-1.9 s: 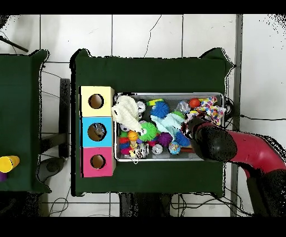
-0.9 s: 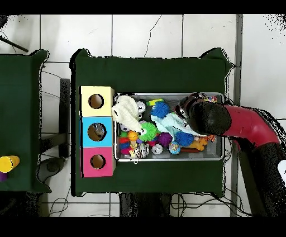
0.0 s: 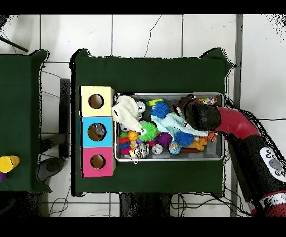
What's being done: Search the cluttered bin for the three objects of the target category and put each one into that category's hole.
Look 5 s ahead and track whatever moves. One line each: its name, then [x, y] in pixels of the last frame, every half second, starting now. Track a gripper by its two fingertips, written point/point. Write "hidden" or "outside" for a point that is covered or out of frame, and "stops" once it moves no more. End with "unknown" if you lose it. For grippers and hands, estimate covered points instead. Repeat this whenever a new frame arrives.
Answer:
gripper: [176, 103]/[183, 98] [175, 105]/[181, 99] [177, 103]/[184, 98] [176, 103]/[182, 98] [174, 106]/[181, 102] [174, 104]/[181, 100] [173, 104]/[179, 100] [176, 102]/[177, 102] [177, 101]/[177, 101] [183, 96]/[183, 96] [187, 91]/[187, 91]

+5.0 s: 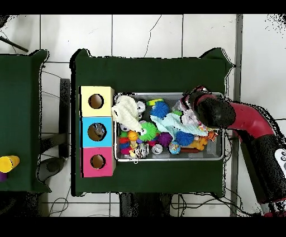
gripper: [187, 91]/[187, 91] [183, 98]/[183, 98] [181, 102]/[181, 102] [179, 105]/[185, 99] [182, 105]/[189, 100] [178, 103]/[184, 97] [176, 103]/[182, 97] [178, 104]/[184, 98] [178, 107]/[184, 101] [175, 106]/[181, 100] [176, 105]/[182, 99]

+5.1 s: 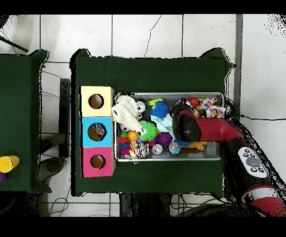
clear plastic ball: [181, 106] [182, 106] [183, 106] [184, 107] [185, 108] [188, 109] [191, 111] stops
polka-dot cloth: [206, 113] [208, 113] [209, 113] [209, 113] [209, 113] [210, 113] stops
gripper: [177, 105]/[182, 99] [174, 107]/[180, 102] [172, 106]/[178, 101] [173, 107]/[179, 102] [174, 107]/[180, 102] [182, 110]/[188, 105] [186, 111]/[193, 106] [187, 111]/[194, 106] [191, 108]/[191, 107] [190, 109]/[190, 108] [188, 112]/[188, 112]

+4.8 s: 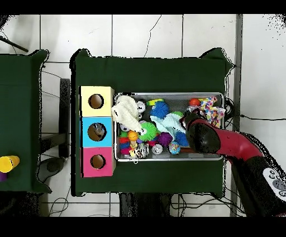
gripper: [188, 111]/[188, 111] [188, 110]/[188, 110] [191, 113]/[191, 113] [195, 115]/[195, 115] [194, 107]/[194, 107] [190, 106]/[190, 106] [183, 106]/[183, 106] [177, 103]/[186, 106] [180, 104]/[189, 107] [190, 107]/[199, 111] [194, 111]/[202, 115]

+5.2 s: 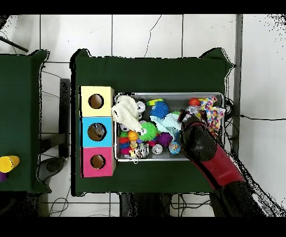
clear plastic ball: [193, 112] [193, 112] [193, 112] [193, 112] [192, 111] [186, 106] stops
gripper: [188, 111]/[196, 116] [188, 111]/[195, 116] [194, 112]/[202, 117] [194, 112]/[201, 116] [190, 111]/[197, 115] [184, 111]/[192, 115] [184, 111]/[191, 115] [181, 112]/[187, 115] [177, 112]/[184, 115] stops

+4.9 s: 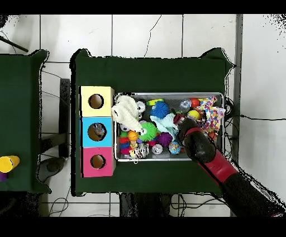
gripper: [177, 110]/[183, 113] [176, 110]/[182, 114] [177, 110]/[183, 113] [181, 110]/[188, 113] [184, 110]/[191, 113] [186, 107]/[192, 111] [184, 107]/[190, 110] [184, 104]/[190, 108] [184, 105]/[186, 106] [185, 105]/[186, 106] [185, 103]/[187, 104]

